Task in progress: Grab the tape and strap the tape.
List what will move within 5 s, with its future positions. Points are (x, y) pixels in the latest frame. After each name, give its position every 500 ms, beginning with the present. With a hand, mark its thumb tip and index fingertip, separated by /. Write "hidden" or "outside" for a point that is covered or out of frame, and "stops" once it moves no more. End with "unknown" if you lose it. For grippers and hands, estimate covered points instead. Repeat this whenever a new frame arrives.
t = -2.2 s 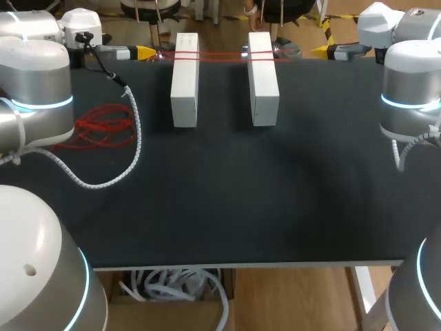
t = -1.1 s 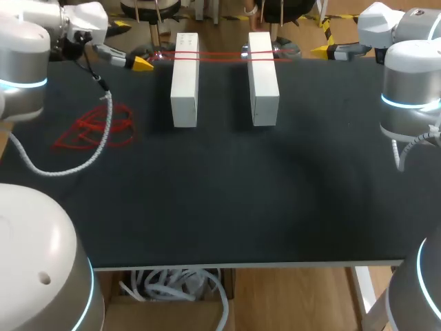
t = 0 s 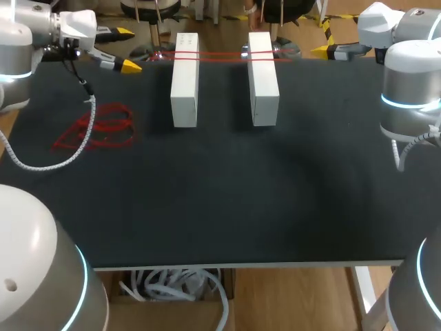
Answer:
short red wire: (220, 59) (220, 59) (220, 59) (220, 59) (220, 59) (223, 60) (227, 54) (229, 52) (234, 48) (243, 43) (249, 41)
robot's left gripper: (135, 51) (140, 52) (143, 54) (147, 56) (148, 56) (151, 55) (157, 42) (160, 36) (160, 36) (170, 30) (177, 26)

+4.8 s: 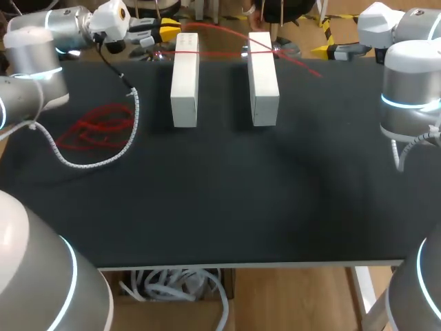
human hand on the left: (261, 26)/(260, 31) (261, 26)/(260, 31) (261, 25)/(260, 31) (257, 23)/(254, 29) (242, 17)/(238, 23) outside outside outside outside outside outside
robot's right gripper: (334, 35) (334, 35) (334, 35) (333, 33) (351, 34) (364, 38) (350, 49) (345, 49) (321, 50) (303, 45) (297, 44)

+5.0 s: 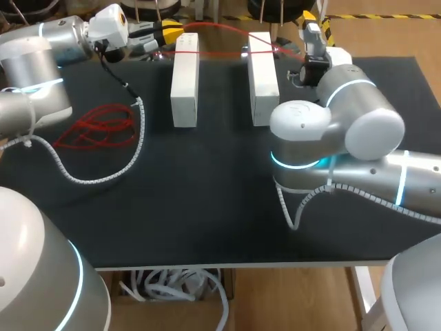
robot's right gripper: (297, 44) (299, 41) (305, 39) (311, 39) (314, 41) (312, 42) (309, 39) (312, 40) (307, 40) stops

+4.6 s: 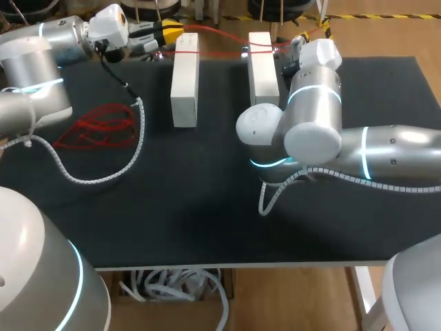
robot's left gripper: (178, 28) (178, 31) (178, 13) (180, 12) (179, 2) outside outside stops
robot's right gripper: (305, 38) (304, 37) (304, 37) (304, 37) (304, 37) (304, 37) (304, 37) (304, 37) (305, 40) (297, 34) (297, 31)

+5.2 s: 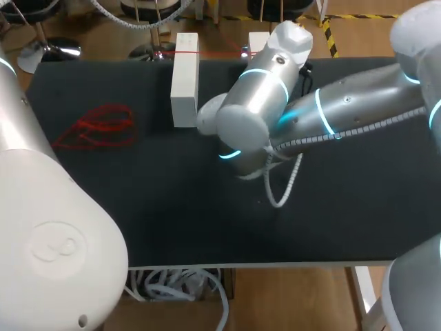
short red wire: (249, 41) (250, 38) (250, 36) (250, 35) (248, 31) (246, 29) (245, 28) (245, 26) (245, 25) (244, 23) (243, 21)
robot's right gripper: (299, 30) (295, 25) (291, 25) (290, 28) (283, 21) (287, 11) (285, 15) (279, 7) (279, 7) outside outside

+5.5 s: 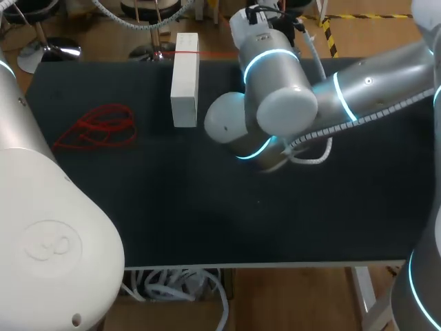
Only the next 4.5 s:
short red wire: (243, 19) (241, 18) (240, 17) (241, 17) (241, 17) (241, 17) (241, 17) (242, 17) (218, 13) (162, 49)
human hand on the right: outside outside outside outside outside outside outside outside (384, 42)/(374, 47) (349, 38)/(340, 42)
robot's left gripper: outside outside outside outside outside outside outside outside (204, 4) (138, 28)
robot's right gripper: outside outside outside outside outside (231, 1) (224, 0) outside (258, 8) (259, 6)

